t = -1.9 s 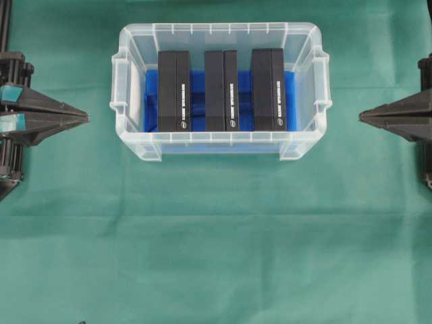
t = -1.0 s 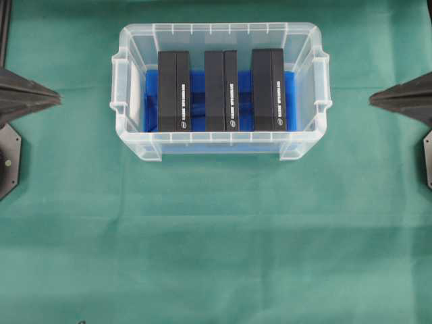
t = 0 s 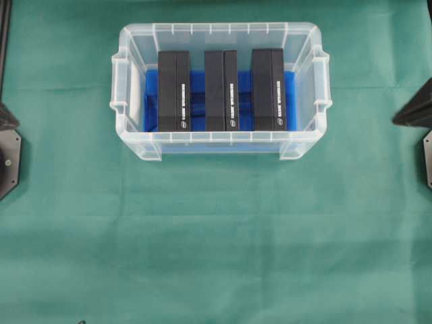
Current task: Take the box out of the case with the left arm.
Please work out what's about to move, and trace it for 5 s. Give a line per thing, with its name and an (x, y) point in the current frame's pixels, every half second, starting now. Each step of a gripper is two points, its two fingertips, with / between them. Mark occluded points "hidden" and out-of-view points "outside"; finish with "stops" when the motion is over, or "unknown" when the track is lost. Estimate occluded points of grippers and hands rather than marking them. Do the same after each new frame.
robot's left gripper: (12, 120)/(12, 120) outside outside outside outside outside outside/(3, 61) outside/(3, 61) outside/(4, 61) (28, 51)/(82, 54) (123, 41)/(178, 48)
robot's right gripper: (402, 121)/(402, 118) outside outside outside outside outside outside outside outside outside outside

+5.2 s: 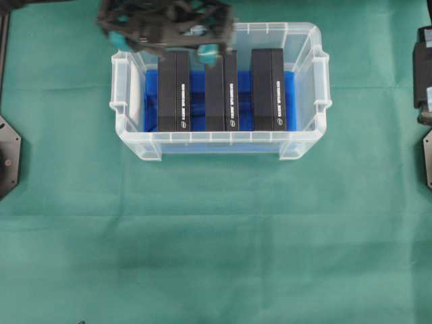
robot's left gripper: (160, 46)/(215, 54) (197, 54)/(252, 63) (202, 56)/(256, 65) (202, 56)/(256, 65) (203, 56)/(257, 64) (203, 56)/(257, 64) (204, 60)/(257, 69) (205, 73)/(254, 81) (203, 80)/(250, 87) (203, 81)/(249, 87) (198, 88)/(242, 94)

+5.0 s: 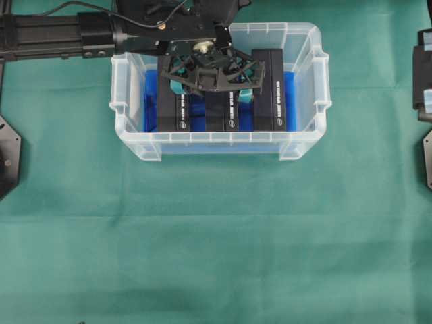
black camera box: (221, 92) (221, 92) (219, 92) (218, 91) (218, 87) (217, 80) (217, 72) (217, 74) (216, 75) (216, 76) (211, 108)
robot's left gripper: (198, 88)/(242, 94) (205, 90)/(237, 94) (207, 90)/(235, 93) (202, 90)/(231, 93) (206, 81)/(238, 86) (206, 62)/(242, 66) (203, 53)/(240, 57) (203, 55)/(240, 59) (203, 56)/(240, 60) (202, 56)/(239, 60) (198, 93)/(236, 98)

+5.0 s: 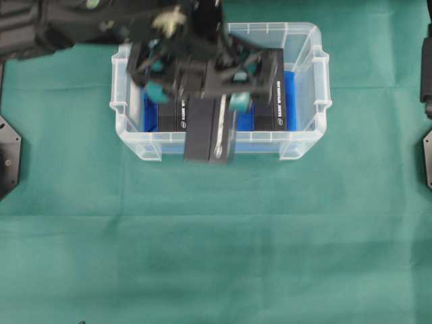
black camera box: (211, 109) (190, 201) (192, 229) (193, 232) (195, 232) (194, 230) (198, 227) (205, 225) stops
robot's left gripper: (197, 96)/(235, 101) (172, 180)/(211, 184) (170, 221)/(209, 224) (172, 218)/(209, 221) (177, 221)/(209, 224) (179, 224)/(208, 226) (180, 221)/(208, 223) (178, 222)/(223, 224) (179, 221)/(225, 224) (166, 208)/(217, 210) (143, 203)/(192, 210)

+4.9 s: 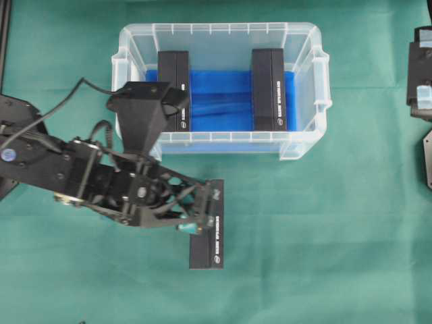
robot's left gripper: (155, 202)/(205, 209) (86, 197)/(133, 204) (32, 186)/(79, 192) (25, 157)/(73, 160) (28, 104)/(76, 104) (32, 80)/(80, 82) (35, 82)/(83, 83) (85, 81)/(135, 85) (136, 70)/(186, 75) stops

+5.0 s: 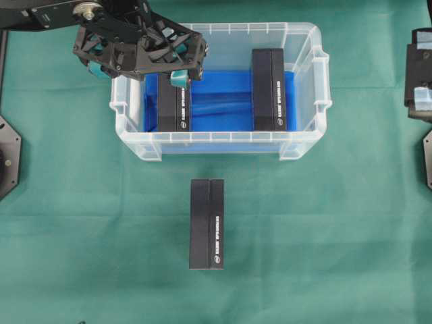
black camera box: (173, 92) (173, 92) (173, 92) (173, 92) (174, 93) (177, 93) (177, 93) (175, 94) (170, 96) (164, 96) (152, 98)
robot's left gripper: (139, 70)/(189, 76) (138, 71)/(189, 77) (135, 73)/(185, 81) (138, 77)/(186, 84) (148, 82)/(193, 88) (161, 88)/(204, 95) (164, 90)/(202, 96) (163, 93)/(191, 98) (155, 99)/(184, 104) (144, 91)/(177, 96) (125, 70)/(162, 74)
robot's right gripper: (430, 116)/(430, 114) (430, 117)/(430, 115) (428, 117)/(428, 115) (426, 117)/(427, 115) (423, 117)/(423, 115) (423, 121)/(423, 119) (423, 122)/(424, 120) (423, 122)/(423, 120) (420, 122)/(420, 120) stops

